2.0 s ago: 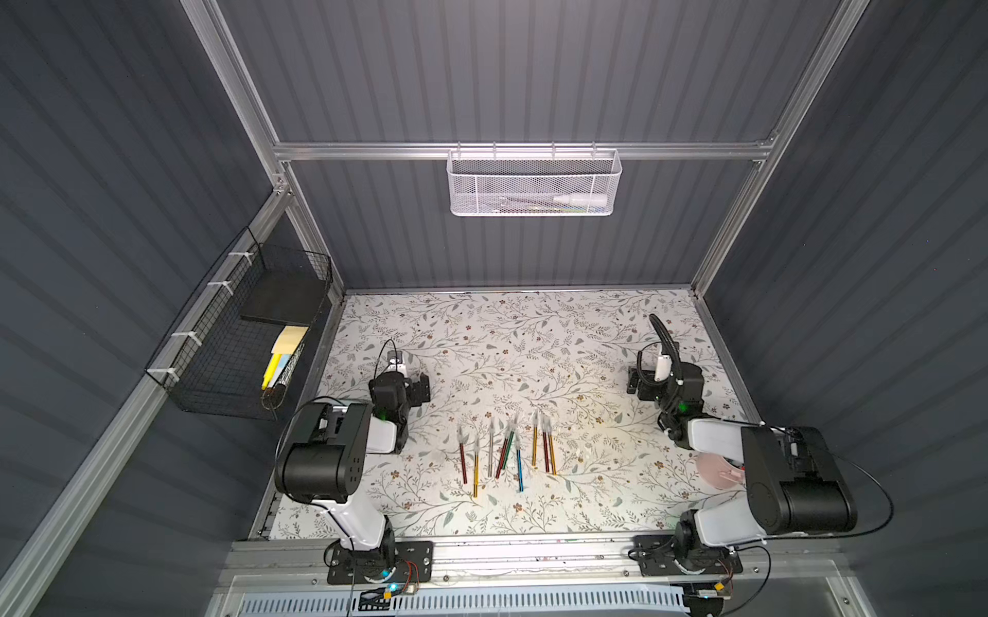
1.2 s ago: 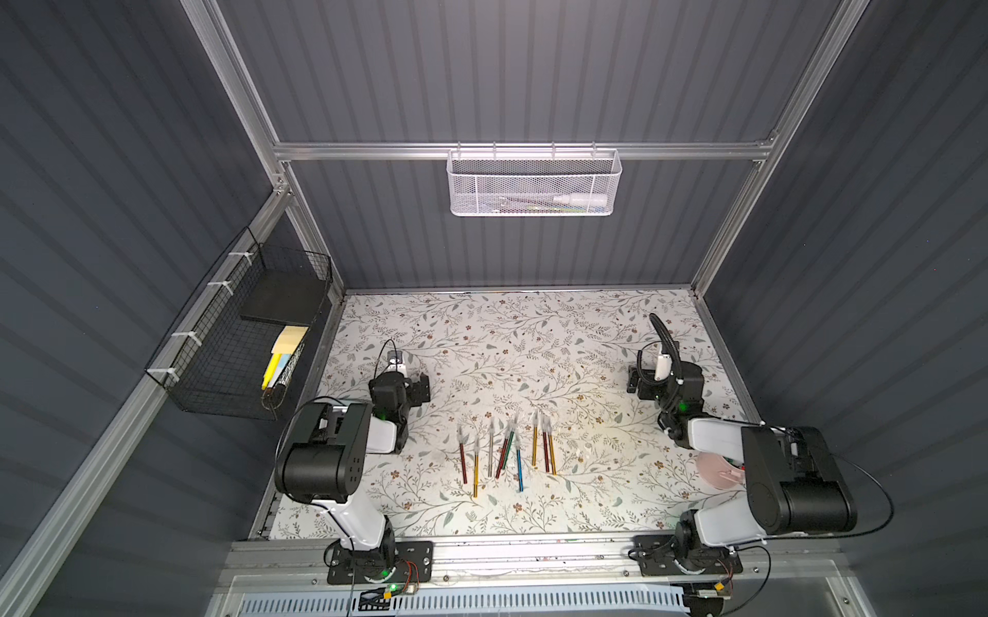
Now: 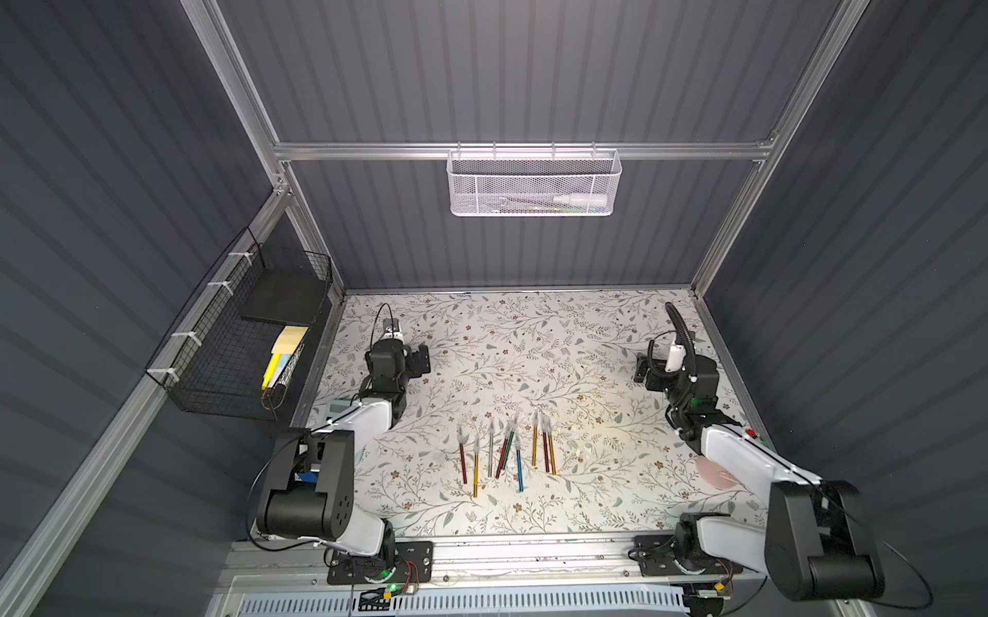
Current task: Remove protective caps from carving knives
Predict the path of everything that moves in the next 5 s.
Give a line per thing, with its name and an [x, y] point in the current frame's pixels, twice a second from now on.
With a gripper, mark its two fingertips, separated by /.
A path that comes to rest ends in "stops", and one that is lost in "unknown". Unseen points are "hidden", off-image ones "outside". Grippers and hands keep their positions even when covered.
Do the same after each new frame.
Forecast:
gold-handled carving knife: [551, 449] [551, 449] [551, 449] [551, 449] [551, 449] [551, 449] [551, 449] [553, 449] [556, 449] [559, 450] [573, 446]
clear protective cap: [548, 423] [548, 423] [548, 423] [548, 423] [548, 423] hidden hidden hidden hidden hidden [568, 418]
left gripper: [428, 349]/[428, 370] [471, 342]/[471, 364] [506, 371]/[503, 385] [502, 378]/[498, 393] [491, 378]/[486, 396] [489, 379]/[483, 398] [487, 379]/[481, 399] [486, 379]/[480, 400] [487, 379]/[481, 399] [491, 378]/[485, 396] [511, 375]/[509, 384]
right gripper: [638, 359]/[636, 381] [613, 369]/[614, 392] [589, 424]/[595, 443] [569, 448]/[579, 463] [553, 446]/[567, 456] [548, 448]/[562, 455] [548, 449]/[561, 453] [550, 451]/[560, 452] [553, 452]/[559, 452] [556, 453]/[562, 453] [570, 447]/[576, 450]

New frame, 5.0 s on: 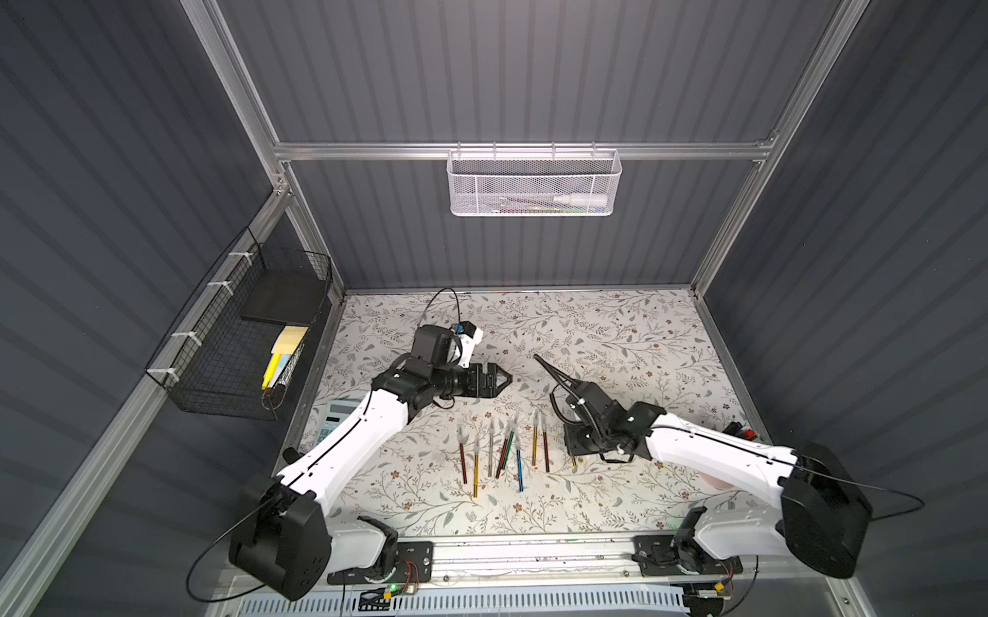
gold-handled carving knife: [573, 446] [573, 437] [566, 435] [559, 432] stops
clear protective cap: [568, 418] [568, 409] [561, 408] [556, 405] [553, 404] [553, 404] stops
left gripper: [511, 375]/[509, 384] [545, 378]/[543, 384] [553, 380]/[553, 386] [556, 383]/[556, 389] stops
right gripper: [570, 447]/[576, 450] [568, 433]/[571, 438] [561, 431]/[563, 436] [556, 428]/[557, 433] stops

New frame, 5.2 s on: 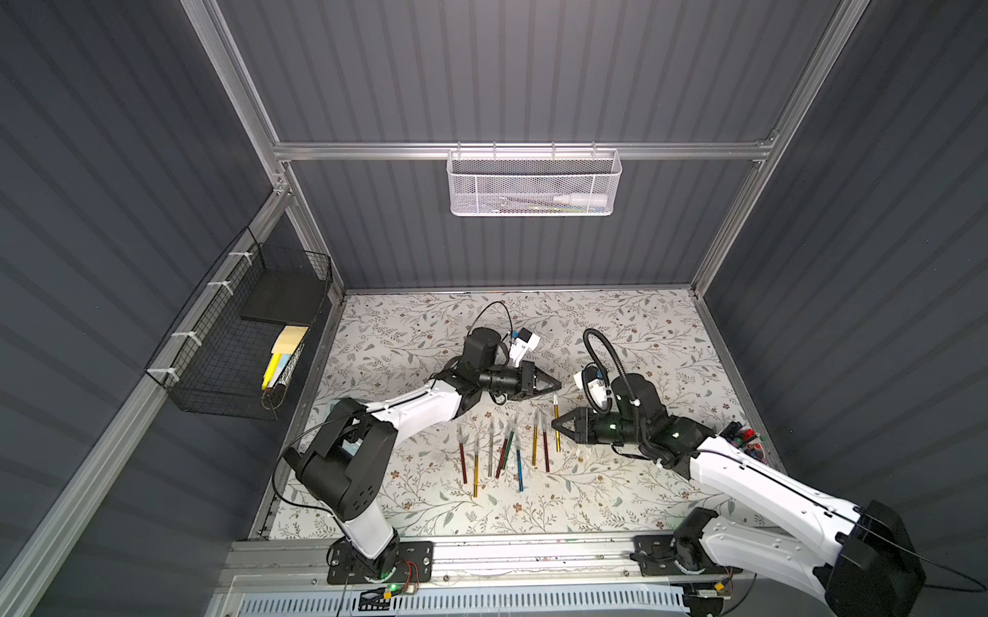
gold-handled carving knife: [557, 426] [557, 424] [556, 422] [554, 419] [557, 443] [563, 449] [578, 440] [594, 420] [605, 407] [612, 404] [614, 406]
clear protective cap: [554, 395] [553, 392] [553, 389] [551, 385] [539, 353] [534, 351] [532, 359] [538, 368] [552, 376] [566, 385] [571, 390]
left gripper: [562, 384]/[560, 389] [560, 381]/[560, 386] [559, 378]/[559, 383] [558, 377]/[558, 381] [542, 347]/[542, 351] [537, 344]/[537, 349] [534, 353]/[534, 357] [539, 363]/[539, 367] [553, 372]/[553, 376] [567, 380]/[567, 385] [573, 386]/[571, 390]
right gripper: [551, 423]/[553, 427] [550, 420]/[552, 424] [550, 417]/[551, 422] [548, 415]/[550, 420] [550, 440]/[552, 444] [557, 446]/[559, 450] [572, 437]/[575, 441] [591, 418]/[595, 422] [602, 405]/[607, 407] [608, 401]/[613, 403] [610, 404]/[616, 406]

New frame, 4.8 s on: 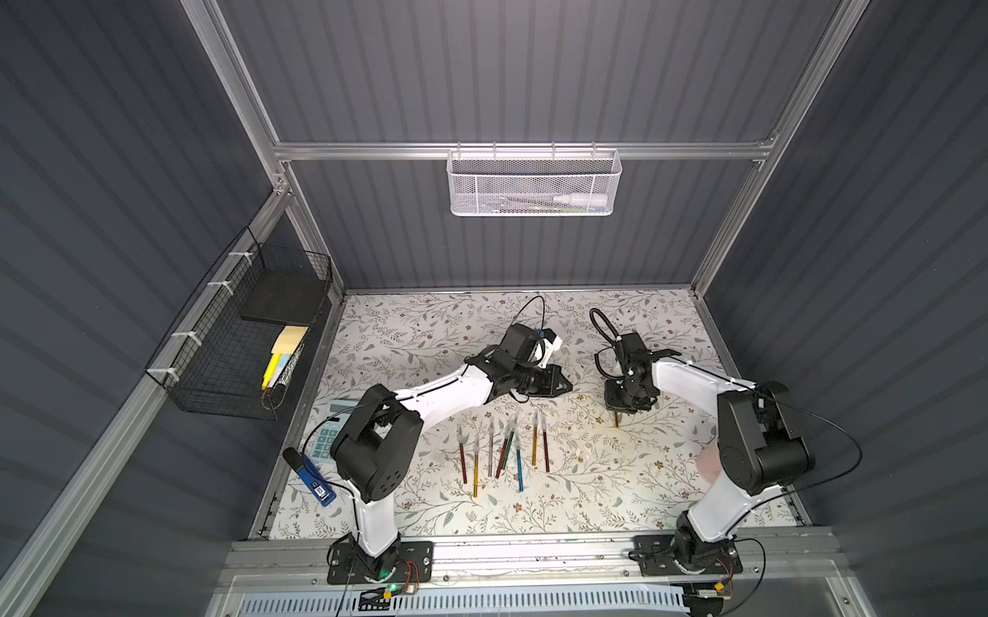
left gripper: [573, 386]/[571, 390] [573, 386]/[571, 390] [574, 389]/[572, 394] [574, 392]/[573, 397] [573, 393]/[571, 398] [573, 393]/[571, 398] [574, 392]/[573, 396] [577, 390]/[577, 396] [574, 390]/[574, 396] [571, 384]/[571, 395] [548, 371]/[546, 388]

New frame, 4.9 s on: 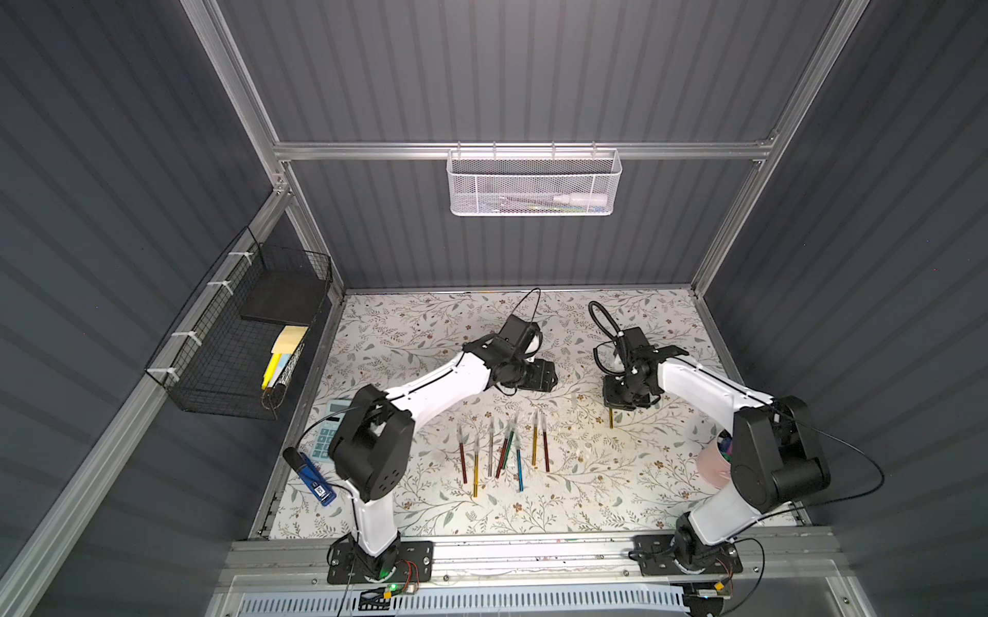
gold-handled carving knife: [610, 406] [571, 409] [567, 412] [565, 413] hidden hidden hidden hidden [565, 413] stops
red-handled carving knife: [545, 447] [545, 447] [545, 447] [545, 447] [545, 447] [546, 447] [546, 447] [553, 446] [565, 446] stops
left gripper: [556, 372]/[554, 387] [517, 370]/[516, 390] [513, 374]/[510, 396] [509, 377]/[506, 400] [501, 382]/[496, 408] [484, 387]/[478, 416] [480, 390]/[474, 419] [490, 392]/[484, 415] [516, 398]/[512, 412] [541, 393]/[538, 402] [558, 396]/[557, 402]
right gripper: [607, 401]/[613, 403] [568, 406]/[574, 406] [564, 410]/[570, 410] [558, 408]/[570, 408] [554, 423]/[568, 425] [545, 445]/[558, 446] [542, 453]/[549, 453] [550, 453]/[557, 453] [563, 451]/[569, 453] stops

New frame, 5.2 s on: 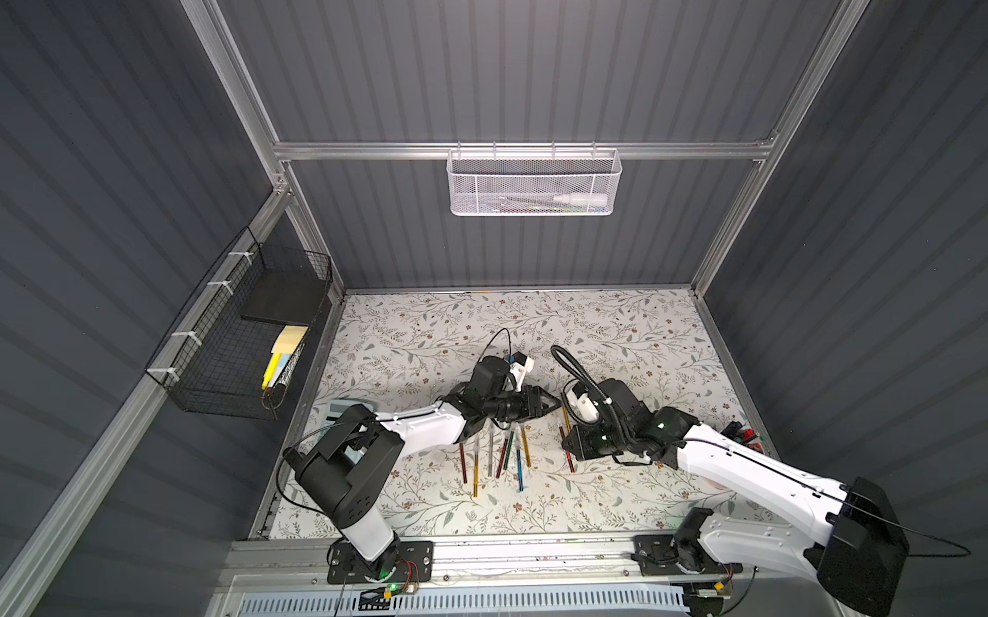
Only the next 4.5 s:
red-handled carving knife: [567, 446] [567, 446] [568, 446] [567, 444] [568, 446] [567, 444] [563, 441] [567, 450] [579, 450] [596, 450]
clear protective cap: [559, 418] [560, 418] [561, 417] [560, 415] [560, 415] [560, 413] [557, 409] [542, 381] stops
left gripper: [560, 401]/[560, 407] [562, 403]/[561, 409] [563, 406]/[562, 411] [563, 407]/[562, 412] [562, 407]/[560, 412] [562, 406]/[560, 410] [560, 401]/[559, 406] [543, 376]/[542, 381] stops
right gripper: [562, 444]/[567, 449] [562, 444]/[567, 449] [563, 444]/[568, 449] [560, 441]/[565, 446] [560, 443]/[565, 447] [557, 443]/[562, 447] [554, 438]/[559, 443] [559, 447]/[563, 452] [572, 449]/[578, 453] [590, 450]/[597, 453]

